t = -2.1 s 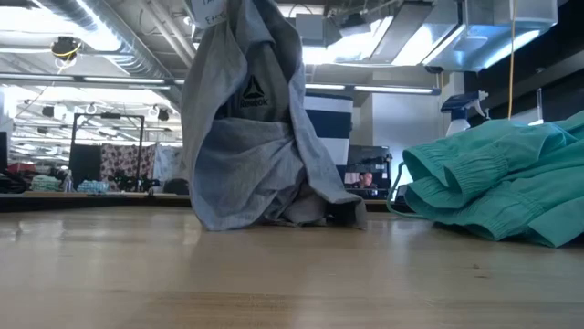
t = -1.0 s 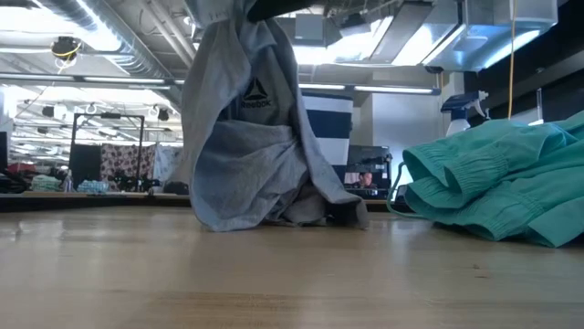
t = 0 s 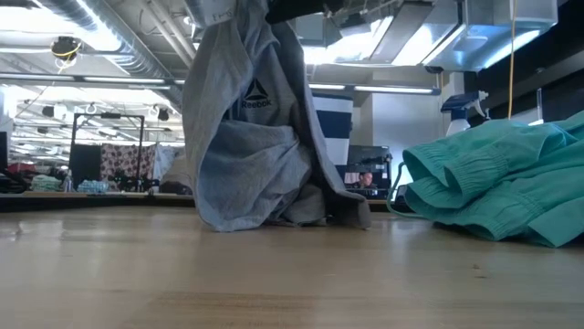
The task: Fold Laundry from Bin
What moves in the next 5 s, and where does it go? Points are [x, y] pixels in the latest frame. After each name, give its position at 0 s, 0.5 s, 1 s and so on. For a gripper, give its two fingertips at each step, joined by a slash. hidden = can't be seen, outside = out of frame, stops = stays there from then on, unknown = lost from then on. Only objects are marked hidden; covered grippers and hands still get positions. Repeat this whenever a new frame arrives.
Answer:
gray Reebok t-shirt: [257, 130] [255, 128] [255, 130] [255, 130] [255, 130] [253, 137] [258, 139] stops
robot's left gripper: outside outside outside outside outside outside [191, 25]/[194, 26] [221, 131]/[228, 153] [226, 141]/[237, 166] [195, 165]/[202, 190] [179, 174]/[188, 190]
robot's right gripper: [266, 13]/[270, 3] [263, 2]/outside outside outside outside outside outside outside [270, 4]/[270, 4] stops

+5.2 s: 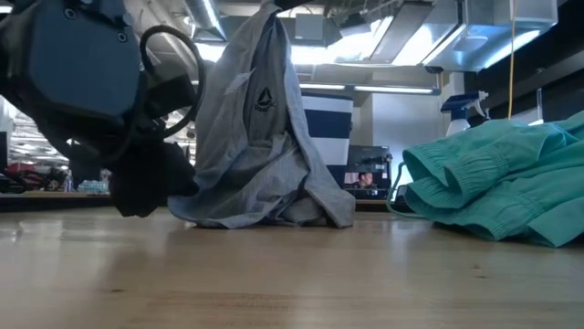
gray Reebok t-shirt: [260, 143] [261, 140] [263, 129] [255, 94] [256, 69] [265, 37] [268, 23] [248, 46] [229, 70] [201, 88] [147, 95]
robot's left gripper: [186, 178]/[195, 191] [193, 175]/[193, 175] [186, 81]/[186, 81] outside outside outside outside outside outside outside outside
robot's right gripper: [271, 5]/[271, 5] [270, 5]/[270, 5] outside outside outside outside outside outside outside outside outside

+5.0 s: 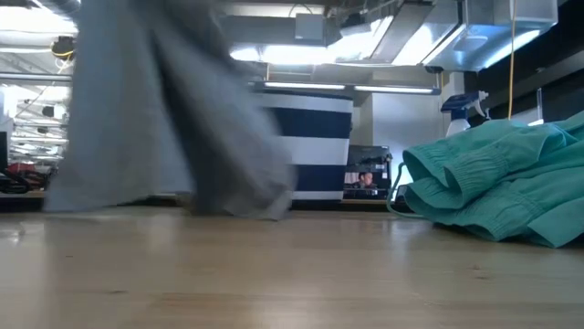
gray Reebok t-shirt: [162, 96] [66, 94] [123, 91] [158, 88] [156, 90] [153, 91] [154, 91] [157, 90] [180, 76] [241, 67] [254, 85]

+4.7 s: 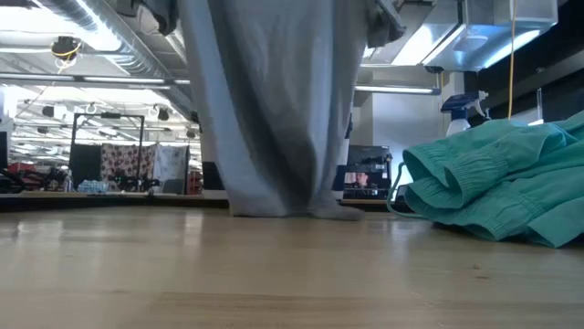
gray Reebok t-shirt: [272, 78] [239, 91] [251, 87] [249, 88] [248, 90] [244, 91] [234, 89] [240, 88] [246, 87] [262, 91] [270, 115]

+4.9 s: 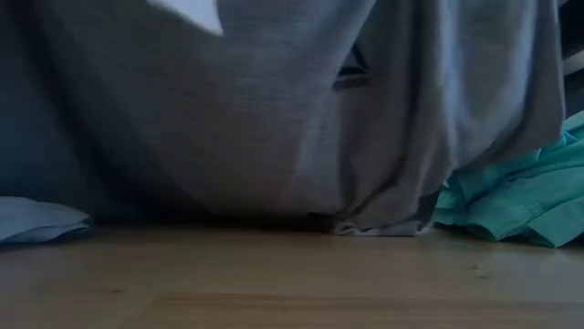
gray Reebok t-shirt: [269, 110] [274, 137] [289, 201] [301, 251] [301, 251] [301, 251] [301, 251] [303, 249] [305, 249] [304, 252] [302, 254]
robot's left gripper: outside outside outside [69, 21]/[61, 14] [100, 127]/[100, 125] [129, 132]/[130, 129] [163, 139]/[164, 137] [165, 144]/[166, 142] [165, 144]/[166, 142] [166, 143]/[167, 141] [151, 165]/[153, 164]
robot's right gripper: outside outside outside [300, 110]/[307, 117] [295, 170]/[305, 173] [290, 176]/[300, 178] [294, 190]/[298, 191] [295, 146]/[295, 146] [334, 136]/[335, 136] [354, 152]/[357, 151] [321, 129]/[329, 126]

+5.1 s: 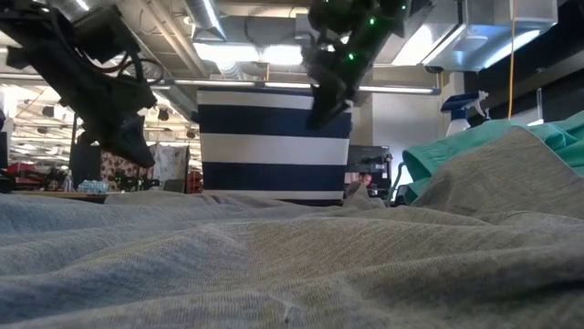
robot's left gripper: [150, 165]/[153, 164] [160, 175]/[164, 175] [145, 199]/[152, 198] [151, 203]/[153, 202] [161, 168]/[161, 168] [133, 146]/[133, 146] [138, 157]/[141, 159] [156, 151]/[161, 153] [161, 148]/[160, 152] [178, 170]/[182, 174] [169, 174]/[175, 176]
robot's right gripper: [309, 123]/[316, 122] [276, 120]/[281, 124] [271, 113]/[275, 118] [271, 113]/[275, 118] [271, 112]/[275, 118] [271, 112]/[275, 118] [271, 113]/[276, 118] [279, 108]/[284, 112] [313, 100]/[316, 102] [313, 148]/[323, 147] [338, 164]/[348, 163]

